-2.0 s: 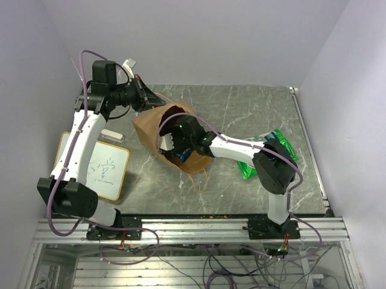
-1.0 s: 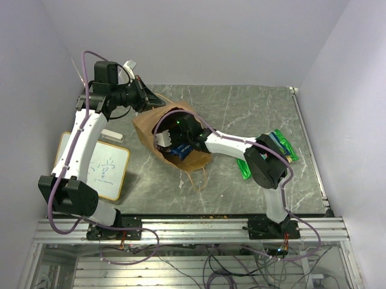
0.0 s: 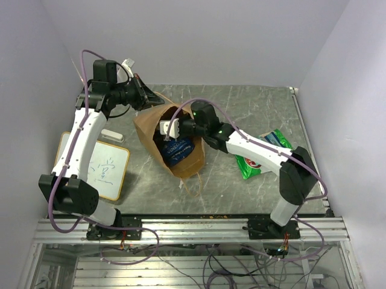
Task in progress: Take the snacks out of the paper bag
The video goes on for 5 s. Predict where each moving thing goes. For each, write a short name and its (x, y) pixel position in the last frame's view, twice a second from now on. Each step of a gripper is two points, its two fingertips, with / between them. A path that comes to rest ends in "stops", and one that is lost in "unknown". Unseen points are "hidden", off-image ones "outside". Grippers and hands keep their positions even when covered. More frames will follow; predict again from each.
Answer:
green and yellow snack packet: hidden (169, 131) (174, 131) (186, 123) (219, 98) (267, 124) hidden hidden (269, 148) stops
robot's right gripper: (168, 122)/(168, 122) (172, 118)/(172, 118) (177, 120)/(177, 120) (191, 117)/(191, 117) (230, 89)/(230, 89) (269, 107)/(269, 107) (276, 128)/(276, 128) (264, 137)/(264, 137) (256, 141)/(256, 141) (253, 142)/(253, 142) (261, 139)/(261, 139)

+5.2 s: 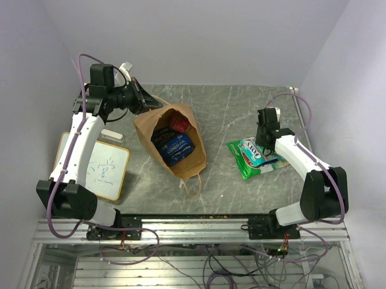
blue Kettle vinegar chips bag: (173, 146) (173, 146) (173, 146) (173, 146) (173, 146) (172, 145) (172, 143) (173, 142) (185, 139) (219, 119) (261, 110)
small red snack packet: (179, 123) (179, 123) (179, 123) (179, 123) (179, 124) (179, 124) (178, 125) (175, 126) (172, 129) stops
robot's right gripper: (263, 142)/(263, 142) (256, 135)/(262, 137) (243, 112)/(256, 111) (187, 153)/(187, 135) (183, 170)/(177, 158) (179, 167)/(174, 158) (175, 151)/(175, 151) (180, 148)/(180, 148) (192, 139)/(192, 139) (230, 117)/(230, 117) (258, 112)/(258, 112)

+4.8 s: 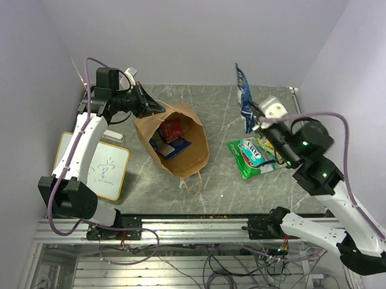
blue Kettle vinegar chips bag: (245, 99) (268, 123) (268, 139) (266, 146) stops
robot's left gripper: (165, 110)/(166, 110) (166, 110)/(166, 110) (166, 110)/(166, 110) (166, 111)/(166, 110) (166, 111)/(166, 110) (166, 111)/(166, 110) (166, 111)/(166, 110) (166, 110)/(166, 110) (166, 110)/(166, 110) (167, 110)/(167, 110) (174, 112)/(174, 112)
robot's right gripper: (250, 102)/(250, 102) (271, 124)/(271, 124) (260, 136)/(260, 136) (246, 146)/(246, 146) (242, 148)/(243, 148) (232, 141)/(239, 131) (191, 167)/(190, 151) (177, 161)/(175, 152) (175, 161)/(173, 153) (173, 159)/(170, 149) (170, 145)/(170, 143)

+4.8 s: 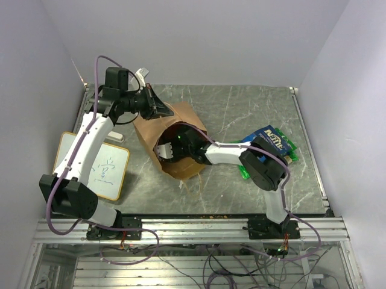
dark blue snack bag with white label: hidden (164, 142) (165, 144) (176, 152) (219, 103) (262, 90) (274, 127) (268, 139) (267, 144) stops
robot's left gripper: (173, 113)/(173, 113) (169, 110)/(169, 110) (167, 109)/(167, 109) (166, 108)/(167, 108) (167, 107)/(167, 107) (167, 105)/(168, 105) (168, 105)/(169, 105) stops
robot's right gripper: (170, 150)/(169, 144) (173, 142)/(173, 142) (175, 143)/(175, 143) (194, 153)/(194, 153) (228, 113)/(228, 113) (263, 104)/(263, 104) (268, 129)/(268, 129) (262, 136)/(262, 136) (257, 140)/(257, 140) (255, 145)/(257, 145) (242, 134)/(257, 131)

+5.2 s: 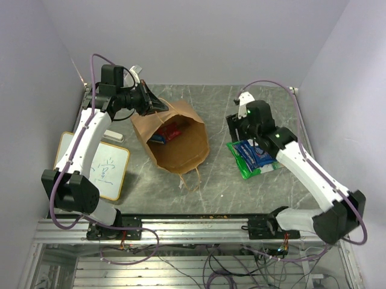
small light blue snack packet: (156, 138) (157, 139) (157, 139) (157, 140) hidden hidden hidden (171, 142) (183, 119) (210, 106) (260, 118)
small red snack packet: (169, 132) (170, 133) (171, 133) hidden hidden hidden hidden (176, 137) stops
robot's left gripper: (169, 109)/(169, 108) (169, 111)/(169, 111) (168, 114)/(168, 114) (168, 114)/(168, 114) (171, 116)/(171, 116) (167, 118)/(167, 117) stops
robot's right gripper: (230, 131)/(244, 126) (184, 162)/(185, 147) (166, 154)/(169, 142) (158, 150)/(161, 137) (153, 147)/(156, 136) (161, 141)/(161, 141) (174, 147)/(174, 147) (180, 144)/(180, 144) (191, 130)/(191, 130) (221, 95)/(221, 95) (269, 121)/(269, 121)

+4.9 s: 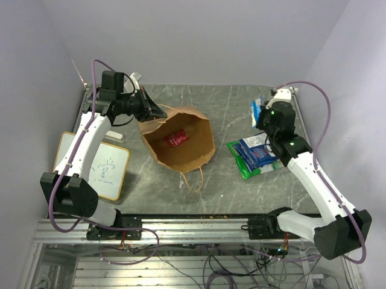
small light blue snack packet: (257, 112) (271, 135) (272, 141) stops
robot's left gripper: (166, 115)/(167, 115) (167, 115)/(167, 115) (168, 115)/(168, 115) (169, 115)/(169, 115) (172, 116)/(172, 116) (172, 120)/(172, 120) (173, 122)/(174, 121) (174, 117)/(174, 117) (175, 116)/(175, 116) (178, 116)/(179, 116) (180, 117)/(180, 116)
robot's right gripper: (261, 113)/(261, 113) (272, 133)/(272, 133) (276, 144)/(276, 144) (278, 144)/(281, 147) (275, 131)/(282, 136) (227, 110)/(233, 110) (190, 130)/(193, 122) (179, 152)/(177, 142) (179, 161)/(178, 150) (177, 153)/(180, 142) (172, 150)/(180, 137)

